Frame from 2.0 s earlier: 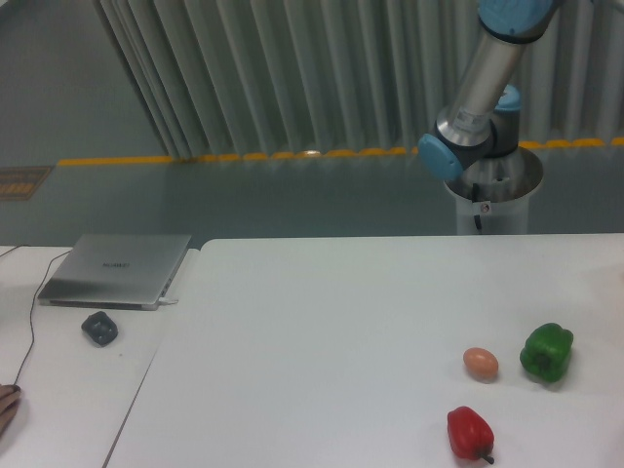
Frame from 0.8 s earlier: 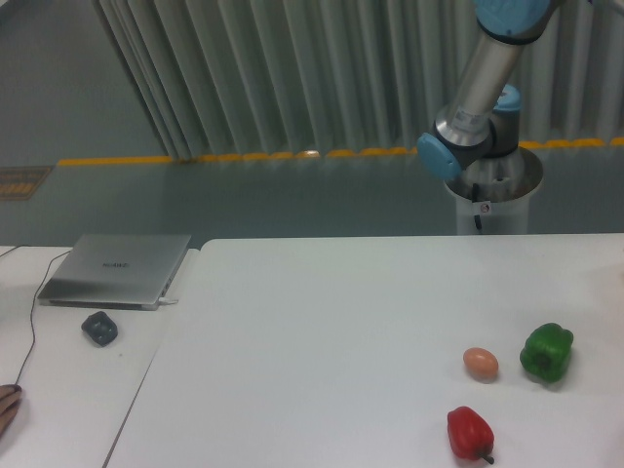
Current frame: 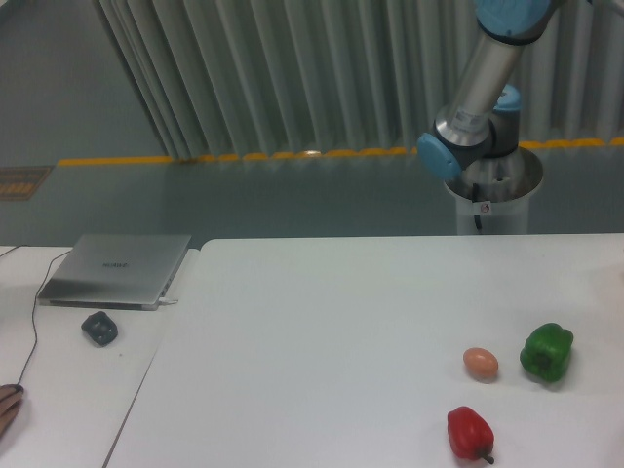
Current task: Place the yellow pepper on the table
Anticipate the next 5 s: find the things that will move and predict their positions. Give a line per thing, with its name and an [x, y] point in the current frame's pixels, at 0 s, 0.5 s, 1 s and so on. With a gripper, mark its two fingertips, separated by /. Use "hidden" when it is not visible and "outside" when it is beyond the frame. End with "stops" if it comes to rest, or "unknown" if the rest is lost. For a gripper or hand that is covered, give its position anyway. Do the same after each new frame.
yellow bell pepper: hidden hidden hidden hidden [580, 331] [550, 375] [537, 397] [533, 403] stops
gripper: outside outside outside outside [599, 327]/[574, 310] [578, 365]/[548, 351] [558, 393]/[528, 379] [561, 396]/[525, 378] [571, 397]/[518, 371] [611, 365]/[562, 334] outside/[609, 292]

